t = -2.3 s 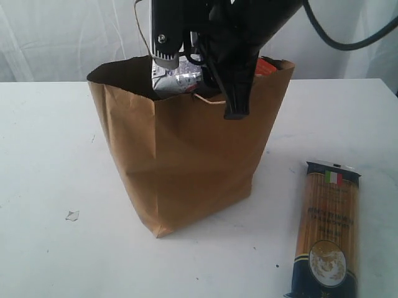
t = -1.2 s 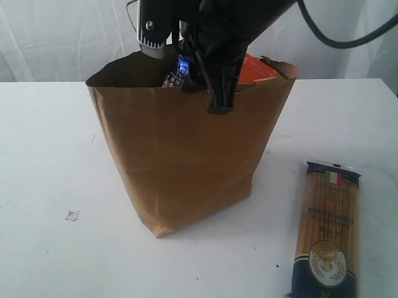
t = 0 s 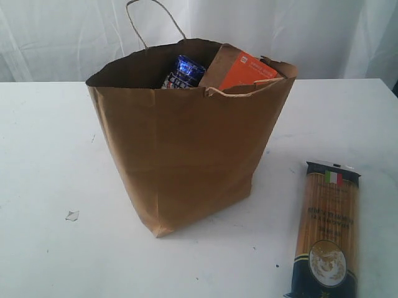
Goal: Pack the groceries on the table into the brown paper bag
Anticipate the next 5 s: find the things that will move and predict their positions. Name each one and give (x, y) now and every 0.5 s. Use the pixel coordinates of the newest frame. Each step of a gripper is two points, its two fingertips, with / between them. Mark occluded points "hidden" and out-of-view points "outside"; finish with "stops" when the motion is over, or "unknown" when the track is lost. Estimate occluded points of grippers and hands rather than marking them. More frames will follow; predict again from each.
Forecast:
robot's right gripper: outside outside outside outside outside (383, 99)/outside outside (393, 209)/outside (393, 209)/outside (356, 240)/outside (320, 202)/(374, 212)

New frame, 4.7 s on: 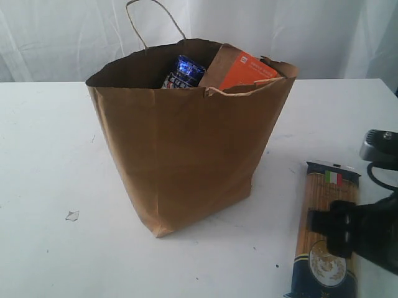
spaghetti pack: (328, 231) (328, 231) (328, 231) (328, 231) (333, 221) (346, 195) (347, 141) (345, 80) (343, 19) (244, 21) (170, 26)
robot's right gripper: (331, 231)/(396, 244) (316, 189)/(368, 197) (303, 191)/(354, 199) (304, 193)/(357, 201) (308, 193)/(344, 198) (327, 158)/(355, 161) (383, 56)/outside outside outside outside outside

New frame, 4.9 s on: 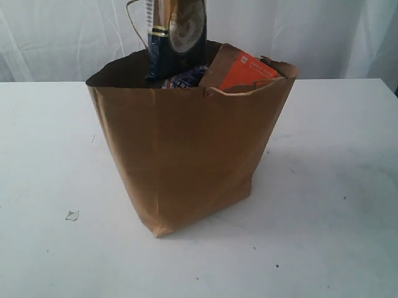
blue and white packet: (178, 83) (178, 83) (180, 84) (183, 85) (185, 85) (185, 86) (180, 87) (177, 88) (182, 97) stops
spaghetti pack: (178, 25) (139, 32) (132, 53) (142, 52) (151, 51) (159, 50) (158, 52) (164, 59) (210, 82) (249, 94) (250, 93)
brown paper bag: (188, 137) (188, 137) (190, 137) (191, 137) (192, 138) (191, 138) (184, 140) (181, 141) (185, 143) (190, 145) (190, 145)
robot's right gripper: outside outside outside outside outside outside outside (162, 14)/(187, 26) (199, 128)/(199, 128) (189, 98)/(189, 98) (216, 2)/(216, 2)

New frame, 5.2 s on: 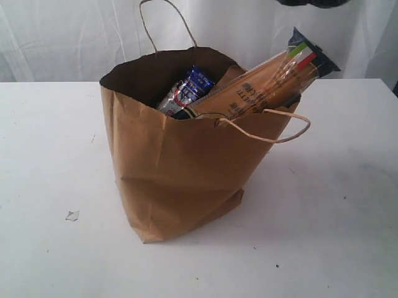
robot's right gripper: outside (341, 109)/(341, 109) (324, 201)/(324, 201) (363, 230)/(363, 230) outside outside stops

